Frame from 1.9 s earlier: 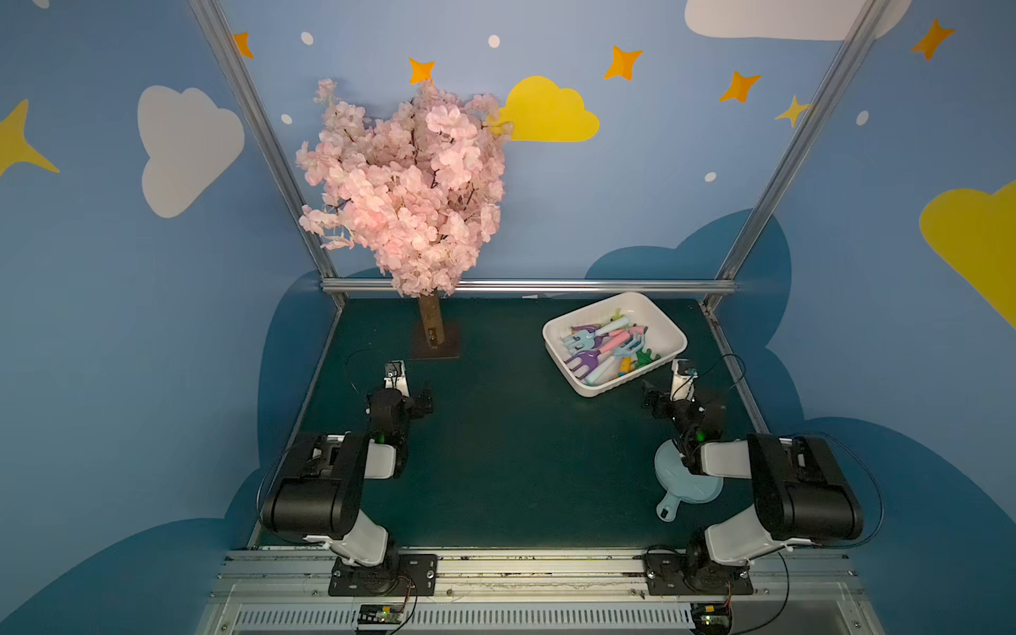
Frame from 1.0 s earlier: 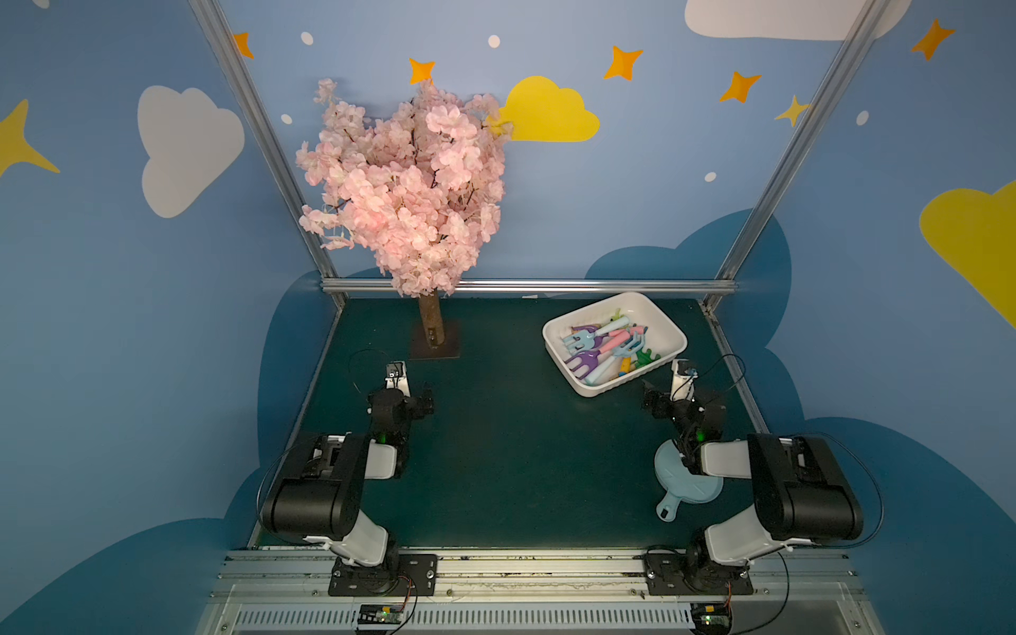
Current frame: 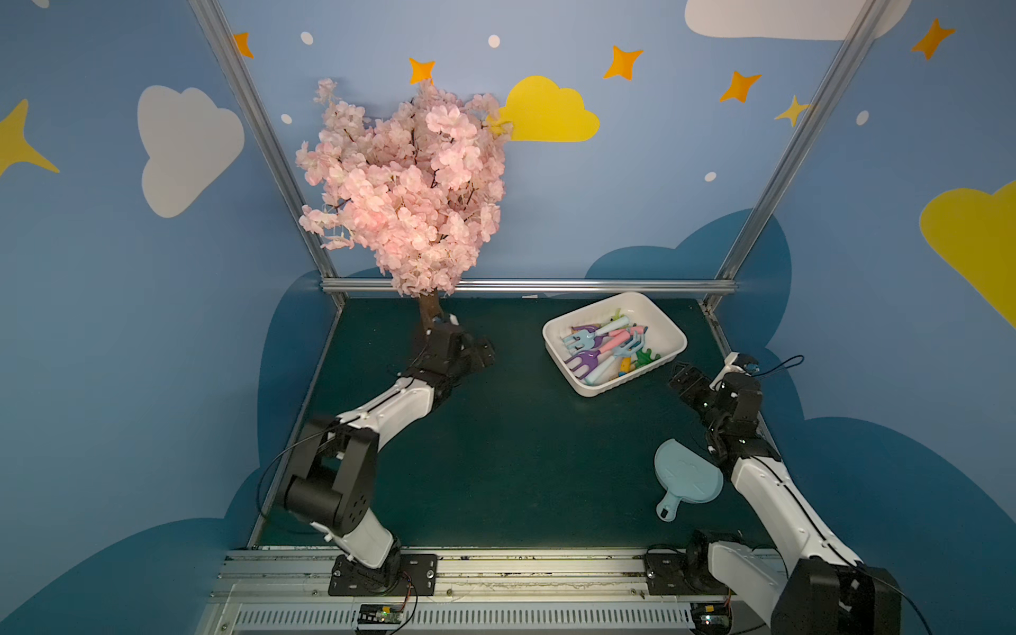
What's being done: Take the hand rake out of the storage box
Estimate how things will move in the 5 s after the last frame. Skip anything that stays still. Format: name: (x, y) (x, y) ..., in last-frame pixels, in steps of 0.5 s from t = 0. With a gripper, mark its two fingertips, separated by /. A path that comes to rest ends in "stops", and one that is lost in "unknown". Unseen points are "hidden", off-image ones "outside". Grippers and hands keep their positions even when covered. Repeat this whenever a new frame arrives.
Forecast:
white storage box: (614, 343) (614, 343) (610, 349) (572, 363) (551, 370) (546, 372) (541, 372) (534, 362) (530, 344) stops
light blue hand fork: (613, 360) (613, 360) (602, 368) (560, 380) (536, 387) (531, 390) (527, 392) (522, 381) (517, 361) stops
green rake with wooden handle: (629, 365) (629, 365) (621, 371) (581, 388) (559, 398) (555, 400) (550, 401) (544, 389) (539, 369) (538, 362) (538, 360)
light blue hand fork: (597, 333) (597, 333) (591, 338) (562, 350) (544, 357) (536, 359) (530, 361) (525, 351) (521, 334) stops
purple rake with pink handle: (608, 330) (608, 330) (603, 338) (575, 355) (558, 364) (552, 365) (546, 364) (539, 353) (535, 336) stops
purple rake with pink handle: (599, 352) (599, 352) (589, 357) (552, 368) (530, 374) (523, 378) (517, 380) (511, 370) (508, 351) stops
blue rake with yellow handle: (630, 354) (630, 354) (624, 360) (588, 378) (567, 388) (562, 388) (557, 388) (550, 377) (546, 358) stops
lime rake with wooden handle: (603, 325) (603, 325) (600, 332) (576, 346) (562, 354) (556, 355) (551, 355) (546, 345) (543, 329) stops
left gripper: (491, 346)/(492, 360) (575, 364)/(567, 371) (564, 365)/(554, 371) (518, 369)/(507, 374) (490, 371)/(481, 376) (480, 369)/(476, 380) (468, 367)/(470, 385) (464, 370)/(467, 389) stops
right gripper: (675, 373)/(668, 387) (667, 379)/(660, 392) (659, 376)/(654, 391) (635, 373)/(632, 387) (614, 371)/(614, 383) (609, 373)/(614, 380) (604, 374)/(614, 377) (596, 361)/(605, 364) (588, 344)/(598, 347) (586, 338)/(597, 341) (577, 334)/(587, 341)

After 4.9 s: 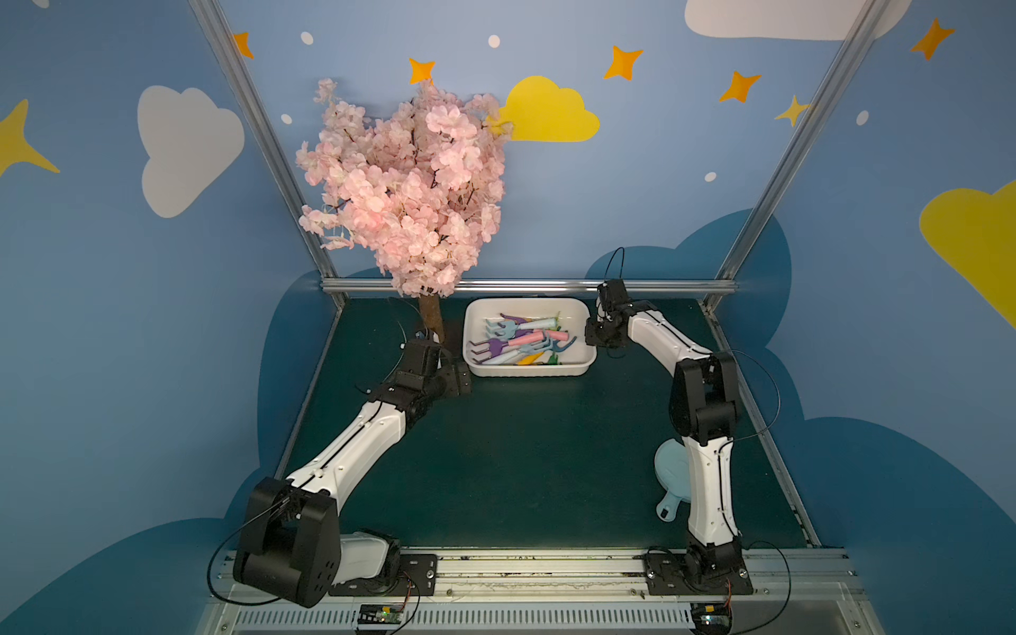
light blue hand fork: (516, 354) (516, 354) (516, 354) (522, 355) (537, 358) (545, 369) (542, 388) (546, 395) (543, 396) (499, 411) (463, 421)
left gripper: (467, 373)/(470, 394) (463, 378)/(467, 398) (463, 381)/(465, 402) (469, 384)/(470, 406) (488, 386)/(485, 409) (511, 394)/(513, 414) (527, 403)/(540, 416) (531, 404)/(542, 413) (530, 406)/(540, 413) (490, 422)/(500, 426) (458, 431)/(469, 434)
right gripper: (586, 337)/(599, 340) (554, 329)/(556, 346) (547, 333)/(550, 348) (550, 337)/(553, 350) (567, 342)/(572, 353) (575, 350)/(581, 359) (569, 360)/(576, 370) (575, 365)/(584, 379) (576, 377)/(589, 397) (578, 380)/(593, 405) (574, 371)/(586, 395)

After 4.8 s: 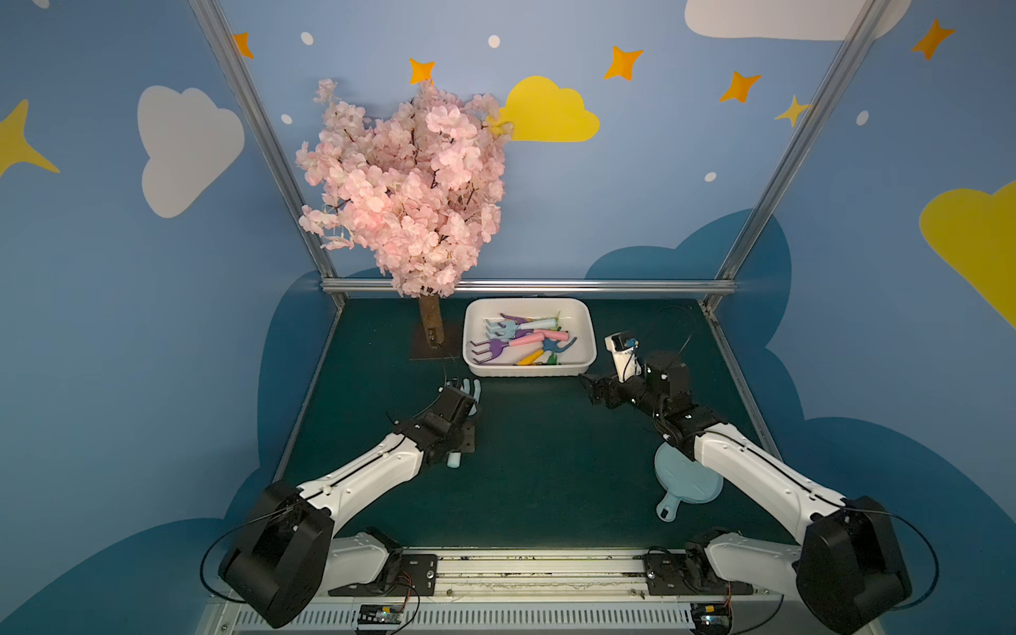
green rake with wooden handle: (538, 360) (538, 360) (538, 360) (538, 360) (538, 360) (538, 360) (538, 360) (544, 355) (556, 358) (541, 416) (540, 423)
left gripper: (456, 433)/(467, 437) (462, 425)/(474, 428) (465, 419)/(479, 422) (465, 416)/(480, 419) (463, 414)/(484, 418) (463, 414)/(485, 419) (463, 414)/(484, 419) (465, 413)/(483, 419) (468, 412)/(484, 421) (491, 404)/(488, 429) (502, 412)/(500, 438)
right gripper: (579, 376)/(594, 402) (562, 361)/(570, 382) (550, 350)/(556, 369) (546, 346)/(552, 362) (547, 344)/(553, 360) (544, 345)/(550, 358) (544, 347)/(549, 356) (553, 341)/(558, 348) (567, 343)/(572, 350) (551, 392)/(559, 399) (547, 394)/(560, 404)

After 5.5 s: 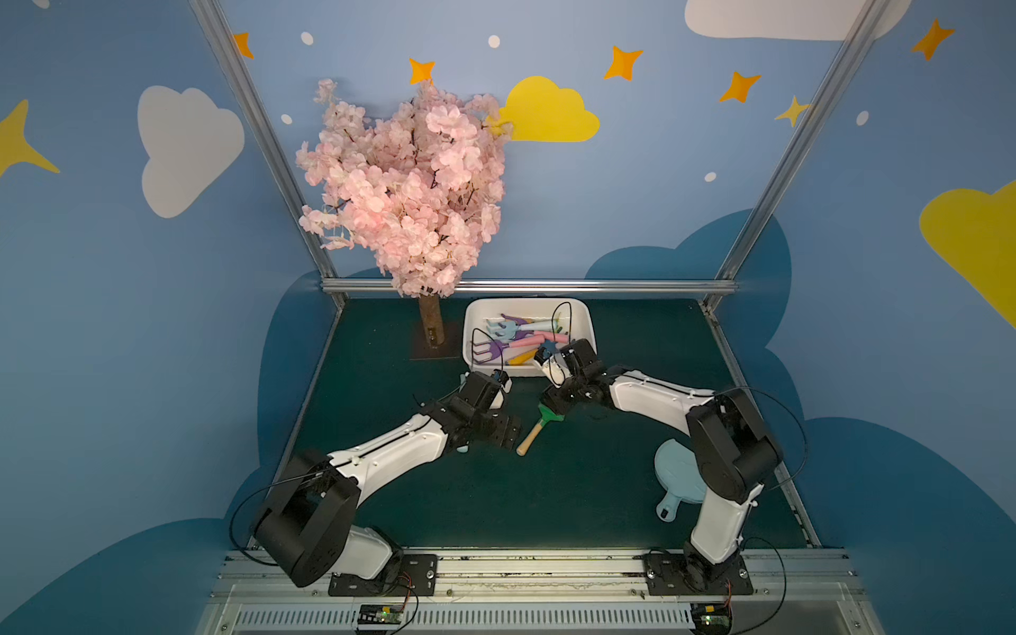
green rake with wooden handle: (540, 429) (540, 430) (521, 427) (505, 410) (498, 403) stops
left gripper: (511, 419)/(511, 446) (525, 432)/(538, 448) (514, 432)/(527, 440) (500, 414)/(514, 419) (492, 408)/(512, 413) (489, 391)/(499, 406) (472, 384)/(475, 407) (463, 387)/(467, 412) stops
right gripper: (544, 395)/(560, 410) (587, 389)/(592, 410) (599, 391)/(603, 411) (600, 392)/(605, 413) (594, 390)/(601, 411) (566, 364)/(577, 385) (533, 336)/(545, 353) (528, 330)/(538, 342) (534, 334)/(543, 343) stops

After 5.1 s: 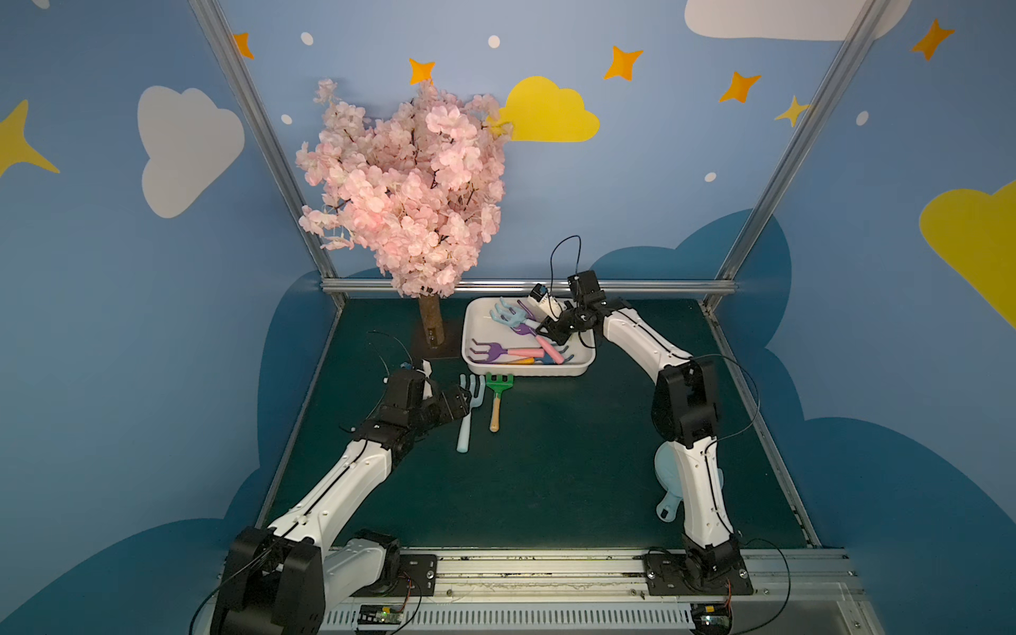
light blue hand fork: (525, 322) (532, 317) (541, 304) (554, 351) (554, 407) (540, 421) (535, 420) (533, 418) (532, 416) stops
left gripper: (465, 391)/(468, 414) (470, 389)/(474, 413) (512, 366)/(509, 388) (505, 367)/(501, 391) (484, 389)/(482, 411) (478, 398)/(477, 420) (475, 400)/(473, 423) stops
right gripper: (538, 329)/(546, 335) (542, 328)/(550, 334) (548, 321)/(556, 324) (566, 380)/(574, 378) (563, 435)/(572, 430) (541, 443)/(552, 439) (534, 441)/(546, 439) (531, 438)/(542, 437) (528, 435)/(540, 435) (525, 432)/(538, 432) (523, 402)/(534, 415)

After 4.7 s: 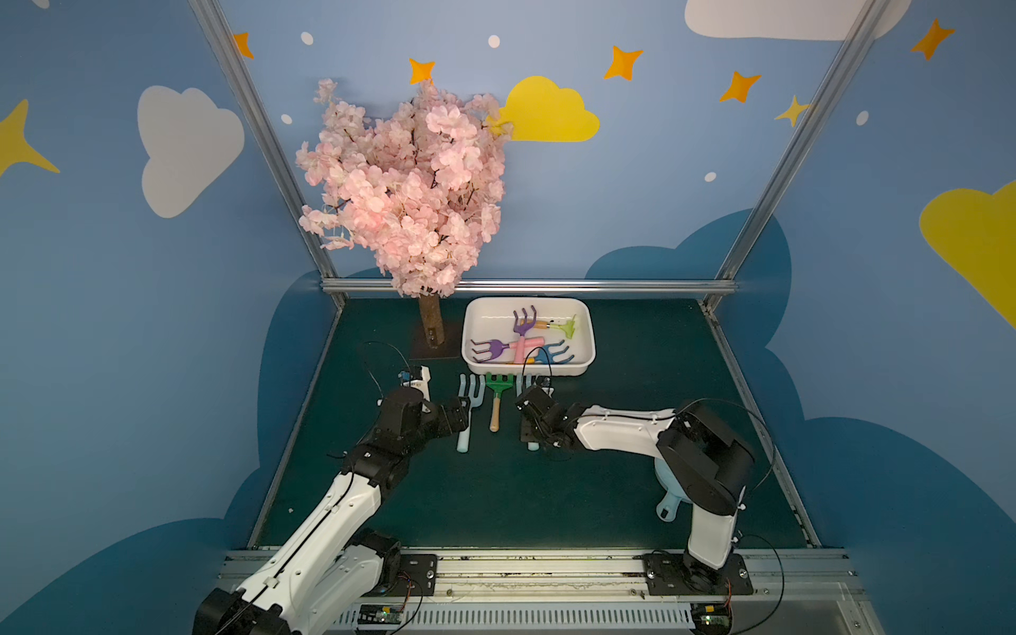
purple rake with pink handle: (522, 337) (522, 337) (522, 337) (522, 337) (521, 337) (522, 337) (527, 332) (535, 324) (588, 378) (593, 408) (586, 432)
right gripper: (522, 430)/(540, 430) (524, 387)/(532, 408) (532, 316)/(533, 333) (527, 315)/(527, 332) (525, 320)/(526, 334) (525, 323)/(527, 335) (528, 320)/(530, 331) (533, 313)/(537, 322) (589, 368)/(592, 379) (592, 397)/(596, 408) (581, 419)/(587, 430)

